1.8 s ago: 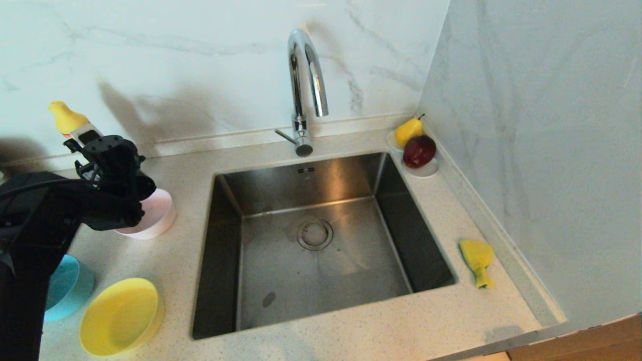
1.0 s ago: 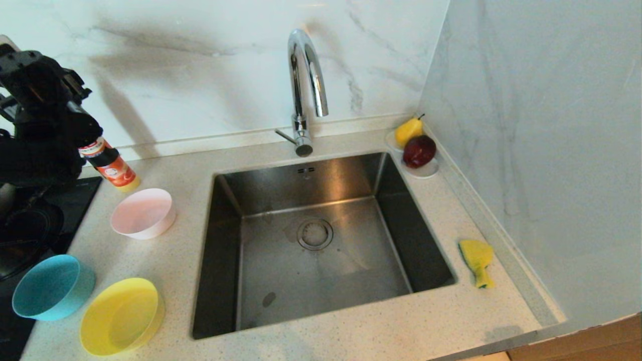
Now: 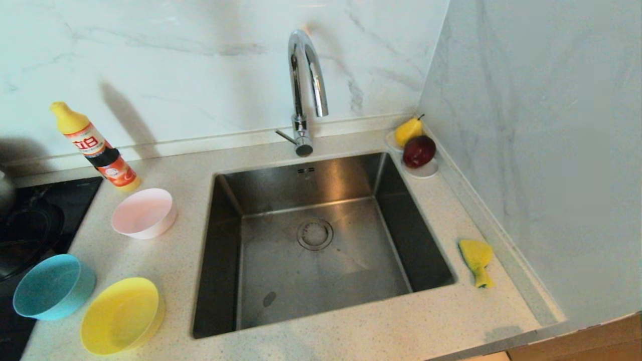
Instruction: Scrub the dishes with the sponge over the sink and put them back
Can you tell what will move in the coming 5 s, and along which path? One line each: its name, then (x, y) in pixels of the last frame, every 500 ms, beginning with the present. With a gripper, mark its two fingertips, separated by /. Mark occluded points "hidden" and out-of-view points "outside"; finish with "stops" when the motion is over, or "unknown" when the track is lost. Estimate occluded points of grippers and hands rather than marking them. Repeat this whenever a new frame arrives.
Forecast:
robot's left gripper: outside (59, 55)/(60, 55) (167, 98)/(168, 98) (223, 123)/(223, 123) (243, 129)/(244, 128) (261, 129)/(262, 128) (267, 122)/(267, 122) (271, 123)/(271, 123) (274, 127)/(274, 127) (278, 129)/(279, 129) (279, 133)/(280, 132)

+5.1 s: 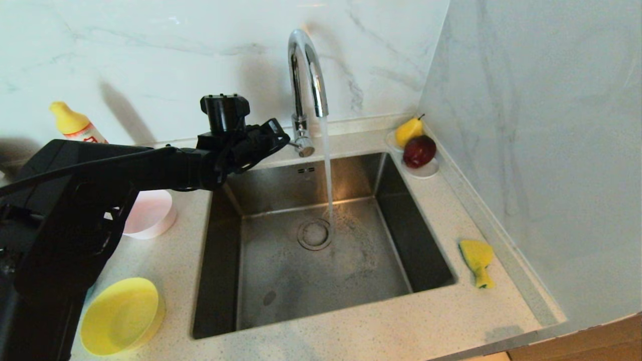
robot's left gripper: (281, 133)/(281, 133) (281, 134)/(282, 134) (246, 105)/(247, 105) (175, 49)/(176, 48) (23, 22)/(24, 22) outside outside outside stops

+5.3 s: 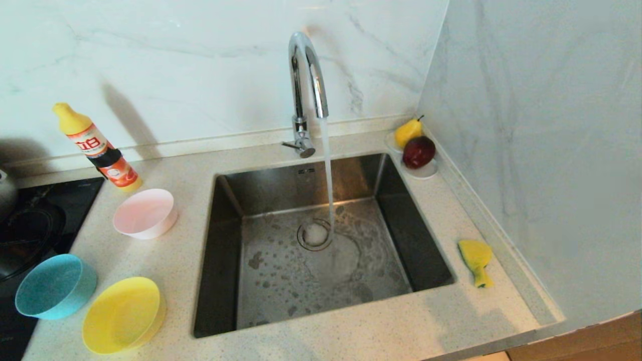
robot's right gripper: outside outside outside (621, 236)/(621, 235) (554, 238)/(555, 237) (515, 257)/(516, 256) (502, 287)/(510, 286) (468, 296)/(509, 290) (462, 297)/(515, 293) (452, 293)/(507, 297) (449, 285)/(502, 292)

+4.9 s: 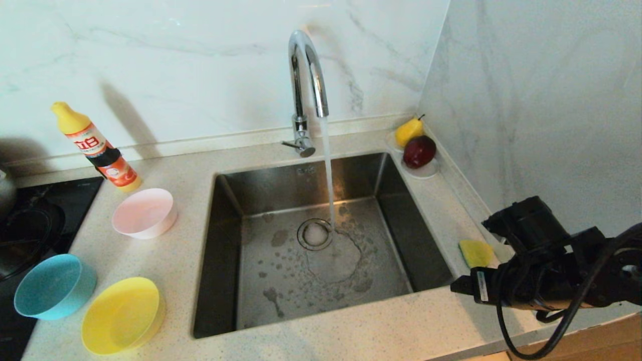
robot's right gripper: (449, 289)/(503, 296) (445, 278)/(497, 286) (443, 278)/(495, 285) (440, 270)/(490, 277) (441, 267)/(491, 274) (441, 263)/(491, 270) (443, 267)/(493, 274) (443, 269)/(493, 276) (442, 269)/(492, 276) (452, 271)/(485, 276) (468, 273)/(469, 273)

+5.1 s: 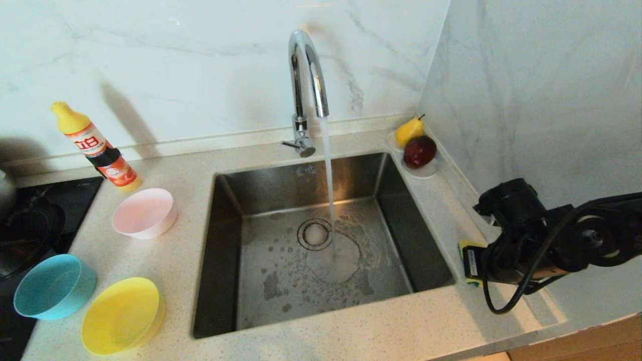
yellow and green sponge: (475, 262) (472, 260) (465, 265) (456, 276) (448, 283) (442, 284) (434, 284) (441, 276) (443, 265) (442, 266) (438, 269)
robot's right gripper: (469, 274)/(470, 274) (467, 272)/(468, 272) (462, 282)/(463, 282) (457, 298)/(458, 297) (450, 313)/(451, 312) (443, 315)/(444, 314) (438, 315)/(439, 314) (444, 307)/(445, 306) (446, 295)/(447, 294) (445, 296)/(446, 294) (442, 299)/(443, 297)

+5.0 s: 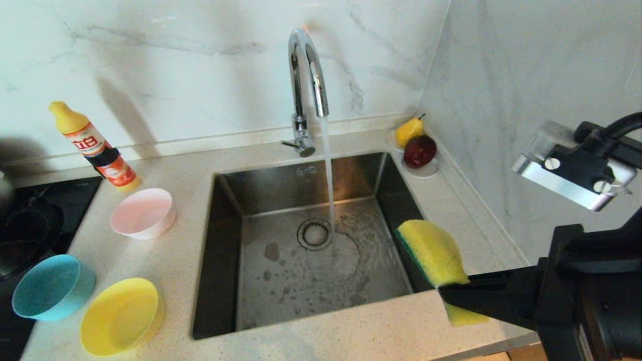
yellow and green sponge: (438, 269) (443, 272) (444, 273) (444, 272) (444, 272) (444, 273) (445, 275) (446, 275) stops
blue bowl: (54, 288) (54, 288) (54, 288) (54, 288) (54, 288) (38, 303) (33, 302) (21, 293) (6, 283) (3, 297) (6, 299)
robot's left gripper: outside outside/(1, 275) outside/(16, 297) outside/(31, 307) outside/(37, 311) outside/(18, 319) (6, 332)/(7, 331) outside outside outside outside
robot's right gripper: (442, 299)/(443, 297) (447, 301)/(448, 300) (447, 303)/(448, 302) (448, 300)/(449, 298) (448, 300)/(449, 299) (447, 301)/(448, 299) (449, 303)/(449, 302) (450, 303)/(451, 301) (452, 303)/(452, 302) stops

